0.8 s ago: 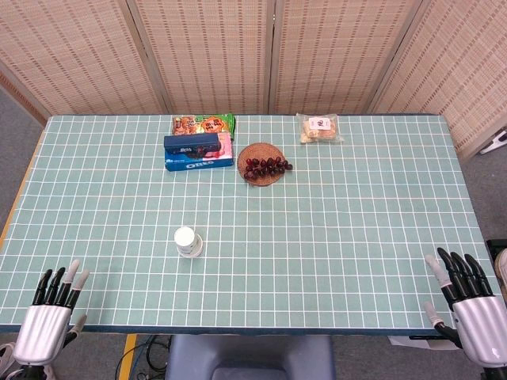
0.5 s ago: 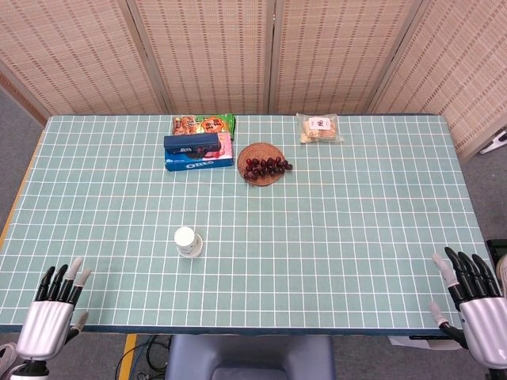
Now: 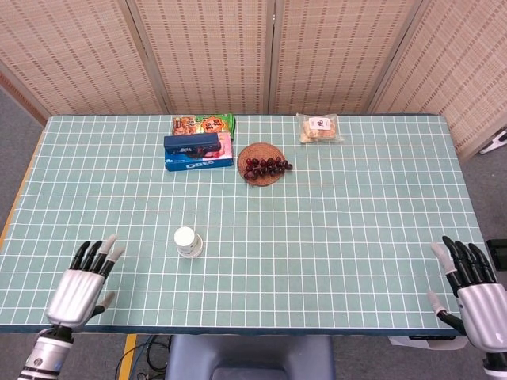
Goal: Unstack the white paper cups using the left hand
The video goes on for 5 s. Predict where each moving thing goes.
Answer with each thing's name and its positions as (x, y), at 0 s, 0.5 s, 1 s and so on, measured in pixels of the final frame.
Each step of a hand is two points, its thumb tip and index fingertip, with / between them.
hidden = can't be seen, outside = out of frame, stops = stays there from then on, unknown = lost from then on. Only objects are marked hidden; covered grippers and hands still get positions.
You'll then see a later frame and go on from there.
white paper cup: (188, 241) (188, 241) (188, 241) (188, 241) (188, 241) (188, 241) (188, 241) (188, 242) (188, 241) (185, 238) (170, 231)
left robot hand: (113, 293)/(124, 248) (149, 264)/(163, 222) (171, 252)/(186, 216) (175, 253)/(189, 218) (177, 251)/(191, 219) (177, 249)/(189, 221) (177, 248)/(188, 222) (178, 247)/(188, 225) (177, 247)/(187, 224) (173, 246)/(183, 222) (158, 240)/(165, 216)
right robot hand: (429, 292)/(433, 245) (440, 283)/(444, 234) (444, 278)/(453, 230) (448, 278)/(457, 229) stops

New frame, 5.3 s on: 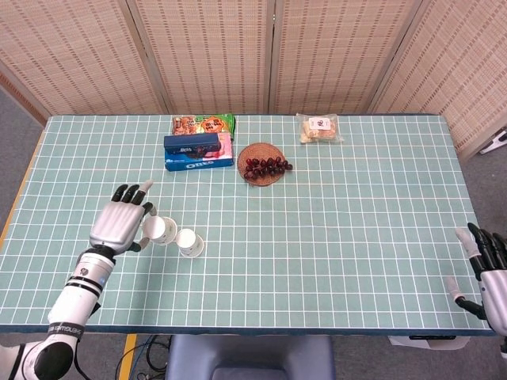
white paper cup: (160, 230) (147, 230) (145, 237) (142, 241) stops
left robot hand: (148, 239)/(154, 215) (134, 238)/(140, 215) (133, 244)/(138, 222) (130, 248)/(134, 226) (128, 251)/(131, 229) (130, 252)/(133, 230) (132, 251)/(135, 228) (134, 250)/(139, 215) (107, 270)/(107, 225) (62, 304)/(52, 256) (44, 312)/(30, 265)
right robot hand: (448, 278)/(457, 230) (446, 278)/(455, 230) (445, 279)/(454, 230) (444, 279)/(452, 231) (443, 279)/(449, 231) (443, 279)/(449, 231) (443, 279)/(450, 231) (445, 280)/(453, 232) (442, 285)/(449, 237) (436, 292)/(441, 243) (429, 292)/(432, 245)

